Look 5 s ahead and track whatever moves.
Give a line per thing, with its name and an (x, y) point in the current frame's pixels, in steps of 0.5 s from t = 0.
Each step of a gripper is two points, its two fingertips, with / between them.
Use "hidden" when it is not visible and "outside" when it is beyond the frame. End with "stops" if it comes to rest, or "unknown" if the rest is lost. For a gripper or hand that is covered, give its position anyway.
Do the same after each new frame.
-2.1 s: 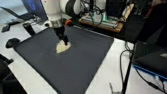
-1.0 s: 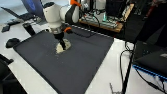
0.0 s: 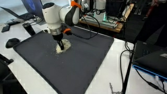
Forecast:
gripper: (61, 47)/(62, 50) (61, 48)/(61, 48) (61, 48)/(61, 48) (61, 48)/(61, 48) (60, 46)/(62, 49) (60, 44)/(62, 49) (59, 40)/(62, 45) (58, 36)/(62, 43) (57, 36)/(63, 43) (57, 38)/(64, 45) (58, 39)/(66, 46)

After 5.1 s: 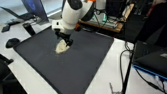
gripper: (59, 39)/(66, 46) (62, 37)/(69, 43) (63, 33)/(70, 39) (66, 31)/(72, 35) (70, 32)/(76, 35) (67, 31)/(72, 33) (61, 28)/(65, 29) (59, 26)/(63, 26) (56, 29)/(60, 30) (51, 32)/(57, 33) (45, 35)/(54, 34)

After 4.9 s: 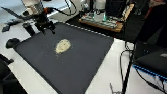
gripper: (46, 35)/(54, 34) (45, 37)/(55, 35) (47, 40)/(58, 37) (49, 42)/(61, 39) (49, 41)/(61, 39) (52, 38)/(64, 38) (57, 36)/(69, 37) (61, 34)/(73, 37) (61, 32)/(72, 35) (62, 31)/(72, 32) (62, 30)/(71, 31)

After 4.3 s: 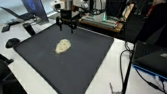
gripper: (61, 31)/(72, 33) (62, 30)/(71, 32) (61, 30)/(69, 31) (61, 34)/(68, 36) (62, 37)/(68, 41) (63, 40)/(68, 45) (62, 41)/(66, 46) (61, 42)/(65, 48) (62, 44)/(64, 48) (62, 46)/(63, 47) (62, 46)/(63, 47)

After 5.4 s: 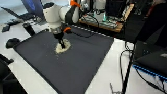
gripper: (62, 46)/(63, 47) (62, 46)/(62, 46) (62, 46)/(62, 46) (62, 46)/(62, 46) (62, 46)/(62, 46) (61, 45)/(62, 47) (59, 42)/(62, 47) (57, 39)/(61, 45) (55, 36)/(61, 41) (54, 37)/(63, 40) (55, 40)/(66, 41)

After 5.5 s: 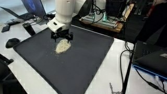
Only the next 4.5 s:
gripper: (56, 42)/(67, 42) (59, 41)/(70, 43) (62, 39)/(72, 42) (64, 35)/(74, 39) (64, 32)/(73, 35) (65, 31)/(73, 34) (64, 30)/(71, 32) (63, 28)/(68, 29) (59, 28)/(63, 29) (54, 31)/(58, 32)

